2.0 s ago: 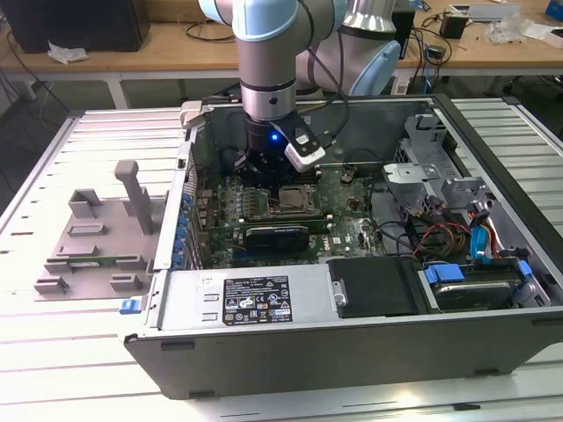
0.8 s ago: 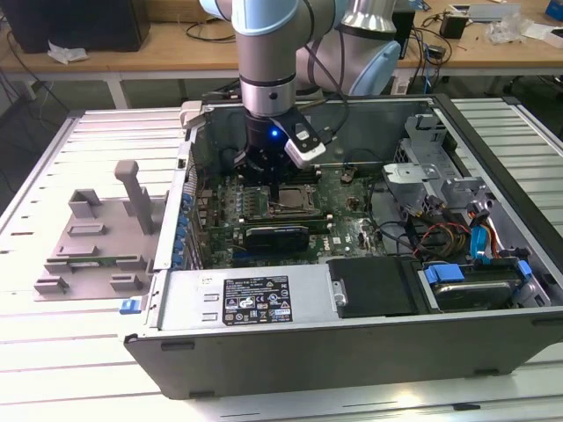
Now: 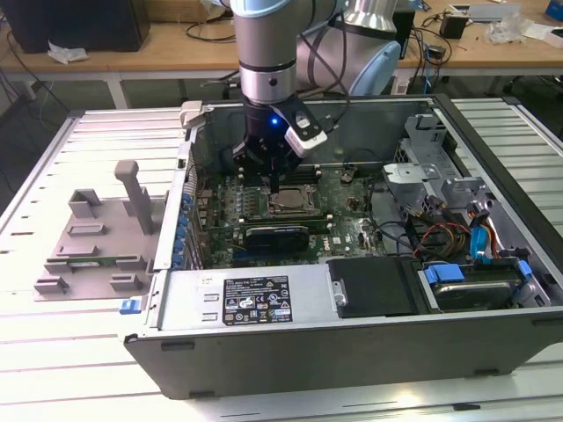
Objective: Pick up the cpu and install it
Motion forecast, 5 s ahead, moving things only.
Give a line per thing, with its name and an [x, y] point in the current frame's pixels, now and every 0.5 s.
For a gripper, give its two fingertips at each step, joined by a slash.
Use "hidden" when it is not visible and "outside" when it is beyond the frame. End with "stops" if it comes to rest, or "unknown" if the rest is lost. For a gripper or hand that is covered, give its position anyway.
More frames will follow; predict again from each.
gripper: [274, 190]/[274, 190] [274, 186]/[274, 186] [274, 184]/[274, 184] [274, 185]/[274, 185] [276, 186]/[276, 186] [279, 187]/[279, 187] [288, 187]/[287, 187] [295, 187]/[294, 187] stops

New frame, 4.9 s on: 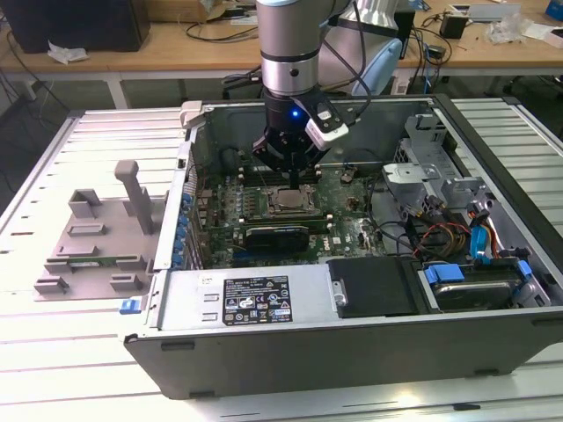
gripper: [294, 187]/[294, 187] [294, 187]/[294, 187] [294, 187]/[293, 187] [286, 187]/[286, 187] [277, 186]/[277, 186] [263, 186]/[263, 186] [254, 186]/[254, 186] [251, 184]/[250, 184] [248, 179]/[248, 179] stops

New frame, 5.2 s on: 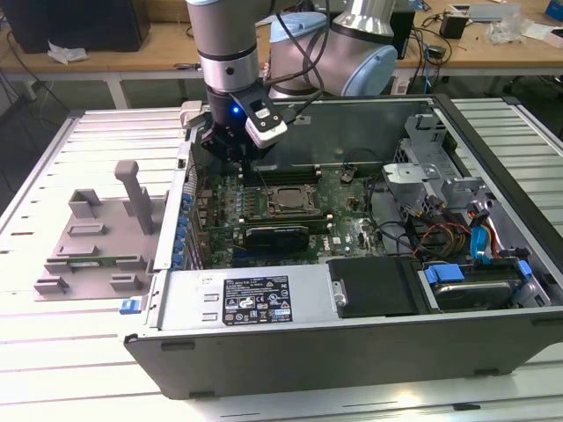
thin metal CPU socket lever: [262, 178] [262, 178] [262, 178] [263, 177] [266, 175] [271, 176] [277, 177] [283, 178] stops
gripper: [248, 175]/[248, 175] [248, 172]/[248, 172] [248, 168]/[248, 168] [249, 164]/[248, 164] [259, 164]/[259, 164] [270, 165]/[270, 165] [274, 165]/[274, 165] [275, 165]/[274, 166] [280, 167]/[279, 167] [281, 170]/[280, 170] [281, 174]/[281, 174]

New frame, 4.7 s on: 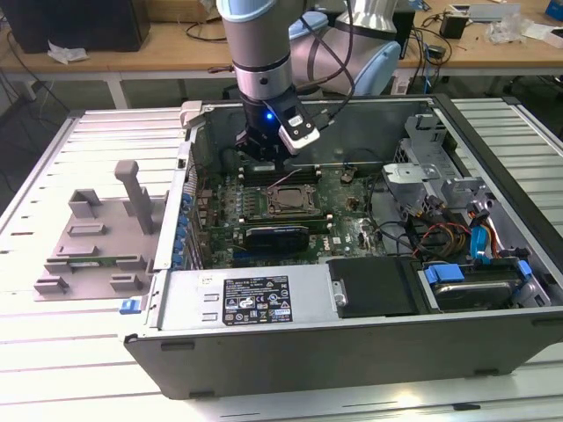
gripper: [281, 172]/[280, 172] [283, 175]/[282, 175] [286, 177]/[286, 177] [289, 178]/[289, 178] stops

